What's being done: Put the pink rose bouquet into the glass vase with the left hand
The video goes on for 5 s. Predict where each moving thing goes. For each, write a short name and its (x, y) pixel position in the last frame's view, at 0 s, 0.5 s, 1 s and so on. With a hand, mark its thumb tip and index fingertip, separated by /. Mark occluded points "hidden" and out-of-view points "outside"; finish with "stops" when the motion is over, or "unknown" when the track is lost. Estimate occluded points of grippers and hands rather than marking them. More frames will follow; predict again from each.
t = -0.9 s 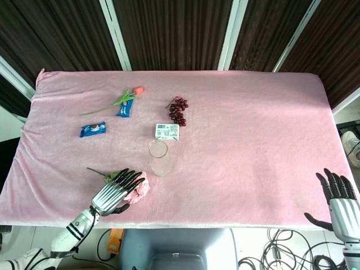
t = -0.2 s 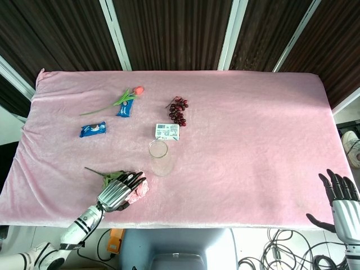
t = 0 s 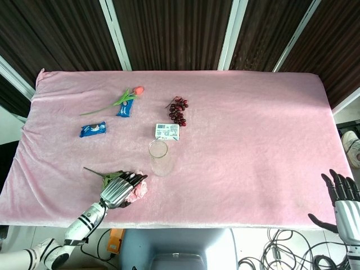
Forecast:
pink rose bouquet: (124, 183) (116, 186) (116, 179) (111, 140) (135, 110) (146, 107) (149, 113) (156, 120) (164, 138) (166, 140) (167, 141)
left robot hand: (130, 202)/(147, 176) (127, 199)/(137, 181) (118, 192)/(132, 170) (120, 135)/(125, 123) (147, 95)/(149, 89) (157, 92)/(157, 87) (159, 97)/(159, 93) (167, 105)/(166, 101) (178, 129)/(177, 123) (180, 138)/(177, 110) (179, 147)/(176, 104)

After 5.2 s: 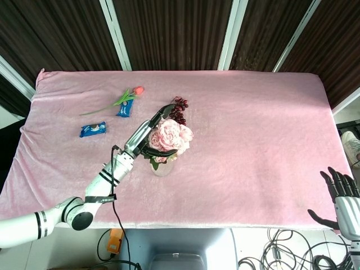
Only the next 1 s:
left robot hand: (177, 150)/(175, 105) (142, 160)/(141, 113) (84, 196)/(84, 161)

